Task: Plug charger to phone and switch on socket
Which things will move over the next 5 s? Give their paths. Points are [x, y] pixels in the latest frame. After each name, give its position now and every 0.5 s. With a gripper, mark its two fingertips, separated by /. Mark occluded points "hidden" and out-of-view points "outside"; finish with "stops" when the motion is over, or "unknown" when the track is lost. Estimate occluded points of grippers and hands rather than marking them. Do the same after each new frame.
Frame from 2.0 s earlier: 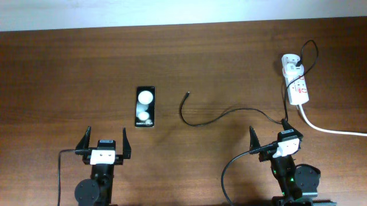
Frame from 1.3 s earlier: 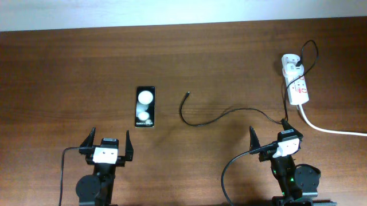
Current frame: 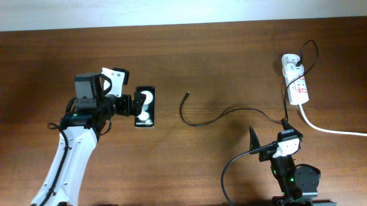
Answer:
black smartphone: [145, 106] [145, 106] [145, 106] [145, 107] [146, 107] [149, 102] [161, 95] [175, 90] [180, 88] stops
robot's left gripper: [121, 93]/[145, 97] [128, 100]/[153, 98] [132, 107]/[156, 106] [136, 110]/[157, 111] [137, 111]/[156, 111] [137, 102]/[156, 102] [154, 99]/[171, 97] [170, 97]/[182, 84] [178, 96]/[187, 81] [178, 97]/[186, 79] [178, 95]/[183, 75]

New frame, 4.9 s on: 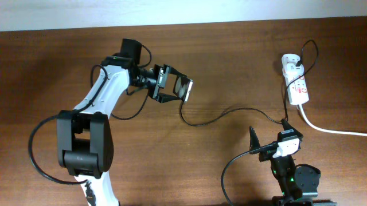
black smartphone: [182, 88] [175, 83] [173, 81] stops
robot's left gripper: [181, 97]/[186, 77] [171, 92]/[173, 71] stops
robot's right gripper: [251, 127]/[281, 120] [251, 127]/[281, 120] [251, 127]/[281, 120] [251, 127]/[281, 120] [251, 127]/[281, 120] [251, 127]/[281, 120] [251, 127]/[281, 120] [251, 127]/[281, 120] [251, 127]/[281, 120] [252, 126]/[280, 121] [249, 127]/[274, 123]

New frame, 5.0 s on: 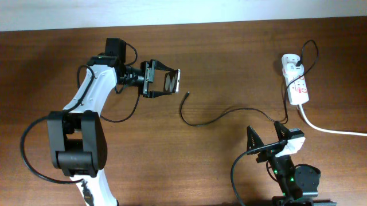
black smartphone: [172, 81] [171, 81] [170, 81] [177, 84] [184, 88] [185, 88] [209, 79] [239, 68] [225, 64] [223, 64] [205, 57]
robot's left gripper: [171, 92]/[173, 71] [169, 91]/[172, 71] [169, 90]/[172, 70] [178, 94]/[183, 75] [180, 96]/[185, 76] [185, 98]/[190, 78] [184, 97]/[190, 76] [194, 64]/[202, 47] [204, 60]/[212, 46] [217, 57]/[219, 53] [218, 56]/[219, 55]
robot's right gripper: [250, 127]/[275, 122] [244, 124]/[268, 117] [230, 108]/[247, 100] [211, 89]/[229, 91] [183, 88]/[193, 90] [188, 89]/[190, 89] [191, 87]/[191, 87] [246, 70]/[246, 70] [228, 70]/[228, 70] [225, 70]/[224, 71] [226, 64]/[222, 75]

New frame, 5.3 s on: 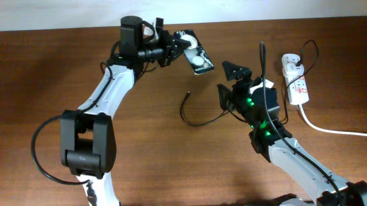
black smartphone: [194, 52] [165, 47] [140, 42] [132, 42] [132, 42] [132, 42] [132, 42] [138, 46] [161, 56] [182, 62] [183, 62]
robot's left gripper: [192, 45]/[193, 45] [144, 37]/[144, 36] [131, 36]/[131, 35] [127, 37]/[127, 36] [127, 37]/[127, 36] [127, 37]/[127, 36] [127, 37]/[127, 36] [133, 39]/[133, 39] [170, 50]/[170, 50] [181, 52]/[181, 52] [183, 53]/[183, 53]
robot's right gripper: [224, 63]/[220, 84] [208, 97]/[222, 106] [186, 90]/[198, 95] [183, 94]/[191, 96] [201, 102]/[206, 104] [194, 106]/[204, 109] [191, 111]/[197, 112] [199, 98]/[199, 98] [201, 110]/[201, 110] [187, 105]/[188, 105] [188, 104]/[188, 104]

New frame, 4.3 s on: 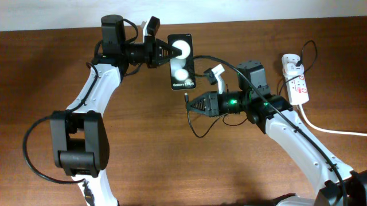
robot's right gripper: [187, 107]/[187, 107] [188, 104]/[188, 104] [186, 105]/[186, 105] [185, 103]/[185, 103] [186, 104]/[187, 104] [186, 103]/[186, 103] [186, 102]/[187, 102] [187, 102]/[187, 102] [187, 101]/[187, 101] [187, 99]/[187, 99] [187, 103]/[190, 102]

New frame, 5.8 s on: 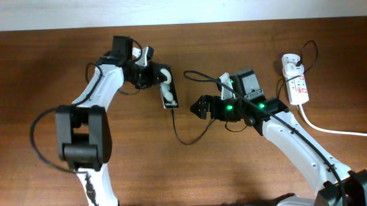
black smartphone: [167, 86] [167, 95] [165, 97] stops
robot's left gripper: [166, 78]/[167, 78] [166, 88]/[168, 86] [161, 91]/[172, 85] [151, 93]/[166, 86] [122, 50]/[145, 41] stops
robot's right gripper: [193, 109]/[214, 112] [194, 110]/[215, 113] [194, 111]/[215, 114] [194, 112]/[216, 115] [271, 87]/[271, 87] [317, 79]/[317, 79] [304, 75]/[304, 75] [302, 75]/[302, 75] [300, 75]/[300, 75] [299, 78]/[299, 78] [346, 56]/[346, 56]

